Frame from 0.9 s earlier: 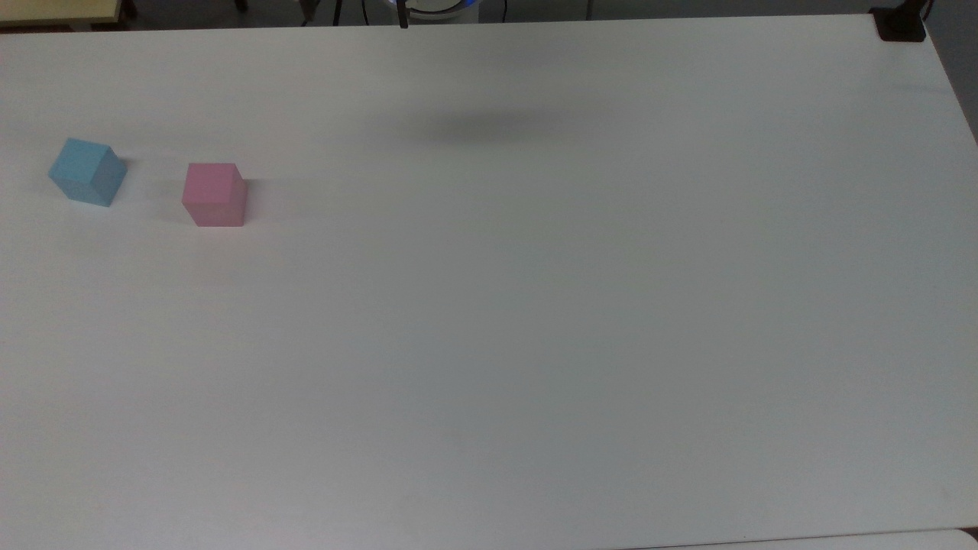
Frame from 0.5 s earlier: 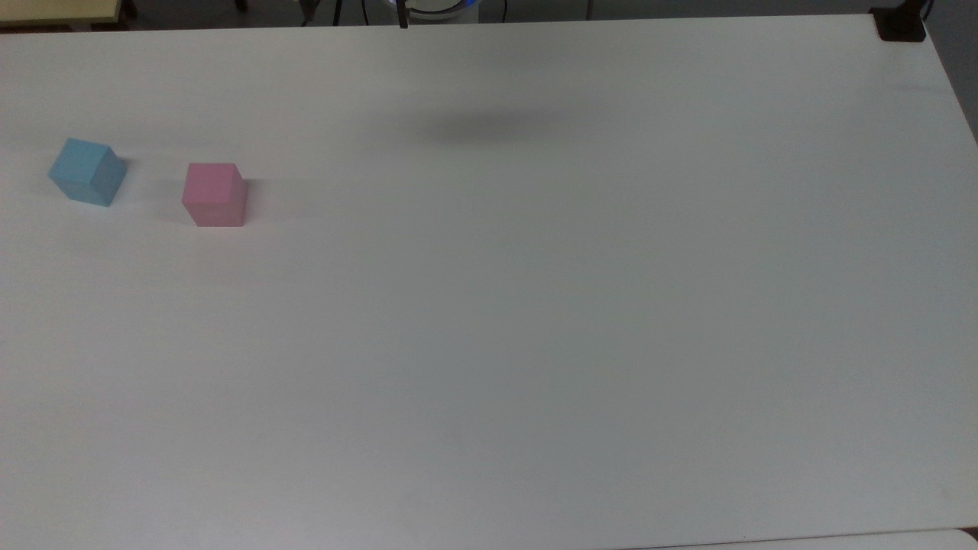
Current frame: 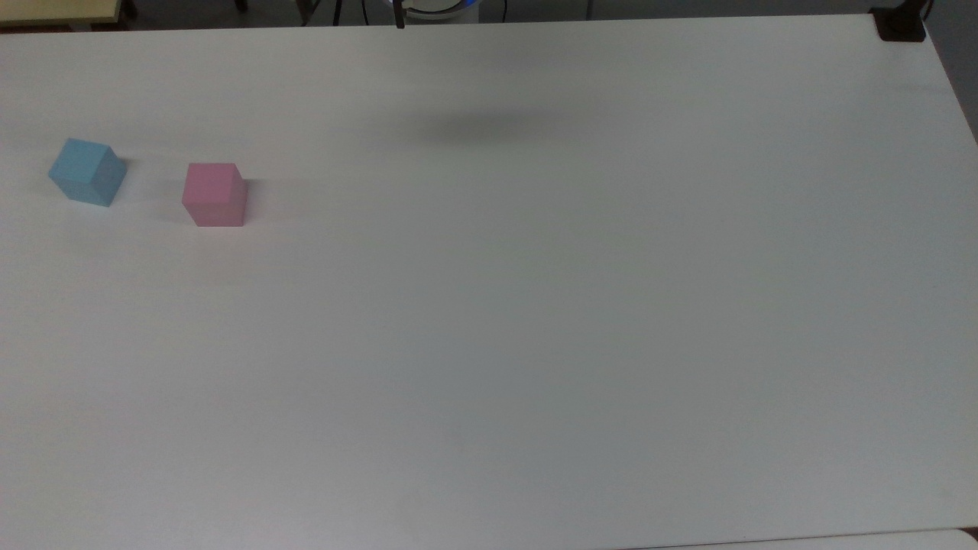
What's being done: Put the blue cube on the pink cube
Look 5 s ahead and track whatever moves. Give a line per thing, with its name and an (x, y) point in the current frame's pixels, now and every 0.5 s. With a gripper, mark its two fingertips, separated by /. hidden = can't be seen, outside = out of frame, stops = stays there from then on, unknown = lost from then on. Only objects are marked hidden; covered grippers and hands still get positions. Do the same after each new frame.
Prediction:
blue cube: (87, 171) (87, 171) (87, 171) (87, 171) (87, 171) (87, 171) (86, 171) (98, 164) (146, 153) (196, 172) (199, 173)
gripper: (308, 14)/(393, 21) (254, 5)/(337, 16) (103, 6)/(188, 10) (39, 51)/(115, 61) (35, 123)/(102, 137) (46, 155)/(108, 173) (58, 160)/(113, 177) (81, 160)/(119, 170) (131, 150)/(172, 155) (183, 172)/(225, 175) (185, 172)/(226, 175)

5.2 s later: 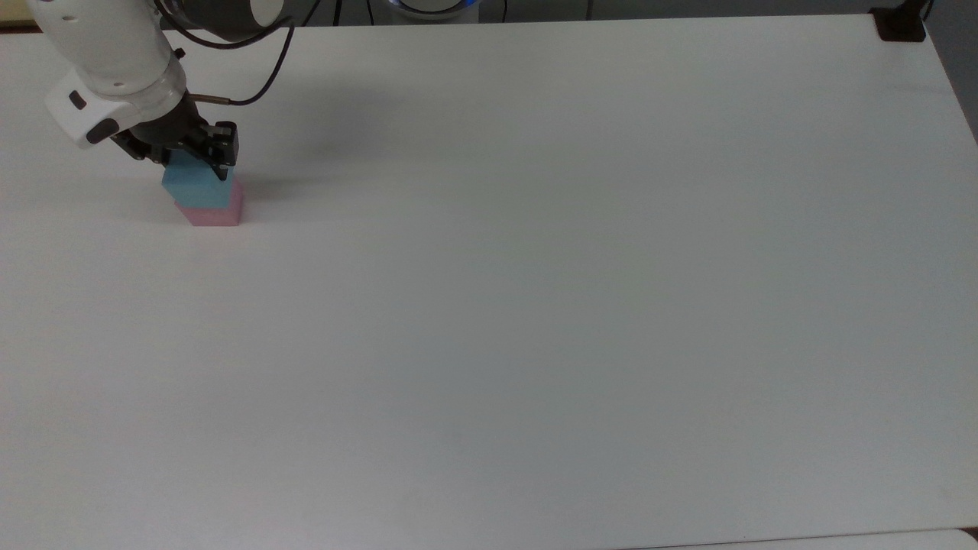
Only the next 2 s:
gripper: (179, 173)/(221, 177) (153, 163)/(221, 170) (133, 111)/(200, 132) outside/(245, 23) outside

